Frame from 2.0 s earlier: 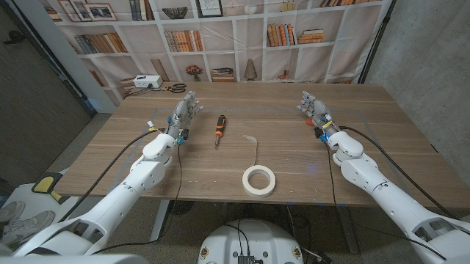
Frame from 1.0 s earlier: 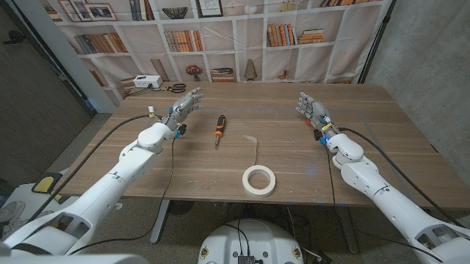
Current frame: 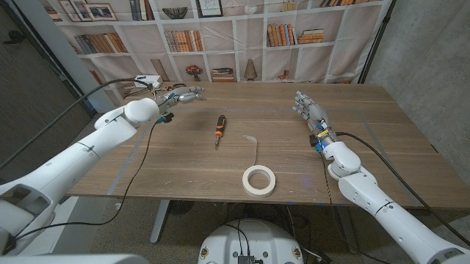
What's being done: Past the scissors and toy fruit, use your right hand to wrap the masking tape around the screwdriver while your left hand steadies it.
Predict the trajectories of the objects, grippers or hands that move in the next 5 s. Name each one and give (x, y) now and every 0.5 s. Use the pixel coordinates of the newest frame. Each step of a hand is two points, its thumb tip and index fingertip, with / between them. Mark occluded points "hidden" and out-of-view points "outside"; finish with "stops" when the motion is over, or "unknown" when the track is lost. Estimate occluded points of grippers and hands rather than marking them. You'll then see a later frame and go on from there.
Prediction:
black and orange screwdriver: (220, 130) (220, 130) (220, 130) (220, 130) (220, 130) (220, 130) (220, 130) (220, 130) (220, 130) (230, 128) (232, 129)
left robot hand: (194, 100)/(205, 98) (198, 105)/(209, 97) (201, 110)/(213, 95) (204, 114)/(219, 98) (207, 117)/(225, 104) (210, 121)/(230, 111) (212, 126)/(231, 116) (212, 130)/(231, 121) (214, 133)/(232, 127) (218, 133)/(232, 126) (219, 132)/(233, 126)

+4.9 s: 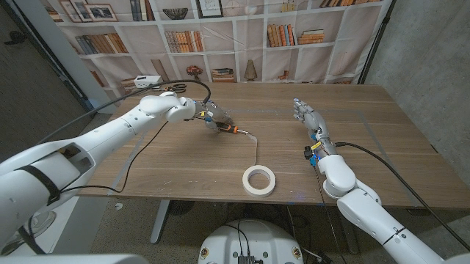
black and orange screwdriver: (232, 129) (233, 129) (233, 129) (233, 130) (232, 128) (227, 121) (225, 110) (228, 103) (230, 98) (230, 94) (230, 92)
left robot hand: (218, 132)/(233, 125) (224, 134)/(235, 126) (228, 133)/(236, 128) (229, 134)/(235, 129) (228, 134)/(234, 128) (224, 126)/(232, 121) (222, 117)/(230, 110) (222, 110)/(230, 102) (222, 105)/(230, 95) (222, 103)/(229, 91) (223, 102)/(229, 89)
right robot hand: (295, 115)/(295, 100) (296, 117)/(297, 102) (298, 120)/(298, 104) (299, 120)/(298, 105) (297, 121)/(295, 106) (296, 122)/(291, 108) (293, 120)/(290, 110) (278, 126)/(280, 119) (265, 141)/(271, 133) (259, 157)/(268, 146) (253, 174)/(261, 158)

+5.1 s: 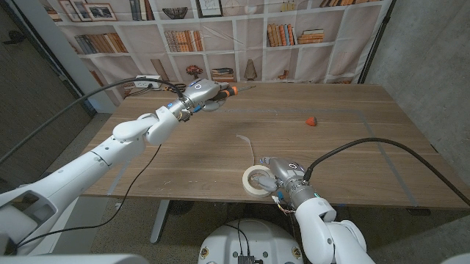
roll of masking tape: (258, 181) (258, 181) (258, 181) (259, 180) (260, 176) (261, 173) (263, 169) (266, 165) (266, 164) (271, 162) (282, 157)
right robot hand: (252, 177)/(260, 160) (251, 183)/(251, 161) (250, 186)/(247, 166) (250, 188)/(245, 171) (253, 185)/(248, 169) (257, 182)/(250, 168) (260, 179)/(254, 166) (262, 177)/(256, 161) (264, 175)/(256, 159) (267, 172)/(261, 158) (273, 163)/(270, 155)

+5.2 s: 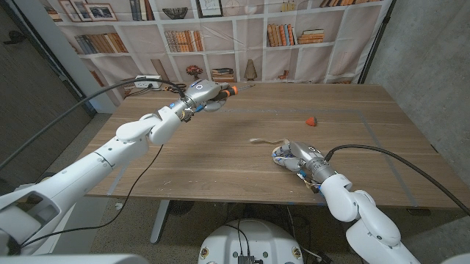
black and orange screwdriver: (231, 91) (231, 91) (232, 91) (233, 91) (233, 91) (234, 93) (236, 96) (241, 101) (250, 107) (257, 108) (261, 107)
roll of masking tape: (286, 155) (285, 152) (286, 144) (292, 133) (298, 120) (303, 104) (303, 89) (301, 76) (291, 69) (281, 64) (273, 61)
left robot hand: (224, 102)/(230, 88) (224, 102)/(230, 88) (225, 101)/(231, 88) (226, 101)/(232, 88) (227, 102)/(233, 88) (227, 103)/(233, 90) (230, 106)/(235, 93) (235, 110)/(240, 97) (244, 115)/(249, 102) (251, 117)/(256, 104) (255, 117)/(259, 103)
right robot hand: (275, 160)/(274, 153) (277, 151)/(271, 146) (283, 139)/(276, 134) (294, 126)/(287, 118) (303, 113)/(298, 102) (310, 98)/(305, 86) (312, 83)/(307, 70) (310, 70)/(306, 56) (301, 62)/(296, 48) (290, 56)/(284, 42) (283, 53)/(277, 38)

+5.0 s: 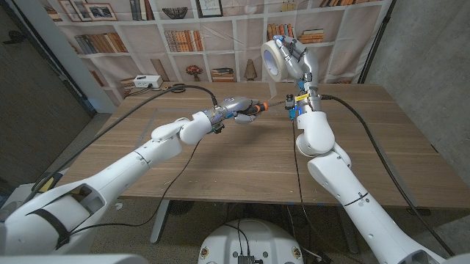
black and orange screwdriver: (261, 107) (261, 106) (258, 104) (256, 102) (257, 102) (258, 103) (257, 103) (256, 101) (256, 99) stops
roll of masking tape: (273, 61) (269, 65) (276, 69) (283, 73) (278, 66) (271, 56) (269, 62) (275, 72) (282, 81) (288, 90) (287, 97)
left robot hand: (255, 117)/(259, 103) (255, 115)/(259, 102) (253, 113)/(257, 100) (251, 112)/(255, 98) (252, 112)/(255, 98) (253, 114)/(257, 99) (252, 113)/(255, 98) (251, 111)/(254, 97) (250, 109)/(254, 95) stops
right robot hand: (283, 53)/(277, 38) (279, 57)/(272, 43) (286, 62)/(279, 47) (293, 66)/(286, 51) (288, 59)/(282, 44) (281, 48)/(274, 33) (278, 54)/(271, 40) (285, 64)/(278, 50) (291, 73)/(284, 60) (297, 83)/(291, 70) (296, 90)/(289, 78)

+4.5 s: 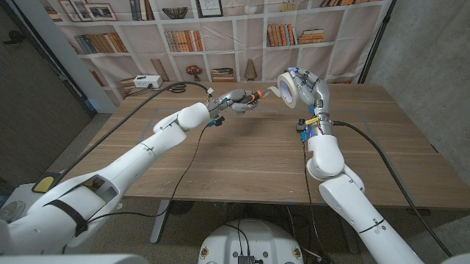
black and orange screwdriver: (255, 97) (256, 97) (257, 96) (258, 96) (259, 98) (264, 100) stops
roll of masking tape: (288, 90) (287, 97) (286, 104) (286, 111) (287, 112) (290, 113) (291, 111) (291, 108) (290, 109) (292, 108) (296, 105)
left robot hand: (250, 106)/(253, 94) (250, 106)/(253, 94) (250, 105)/(253, 95) (250, 104)/(253, 95) (250, 106)/(254, 98) (254, 106)/(261, 101) (256, 107)/(272, 110) (257, 106)/(274, 108) (257, 105)/(272, 107) (256, 105)/(270, 108) (255, 108)/(270, 110)
right robot hand: (297, 83)/(291, 70) (296, 90)/(289, 78) (294, 98)/(286, 86) (293, 106)/(284, 95) (295, 108)/(286, 96) (297, 108)/(287, 95) (296, 106)/(286, 94) (294, 105)/(282, 92) (292, 107)/(280, 94) (295, 107)/(284, 93) (300, 103)/(291, 90)

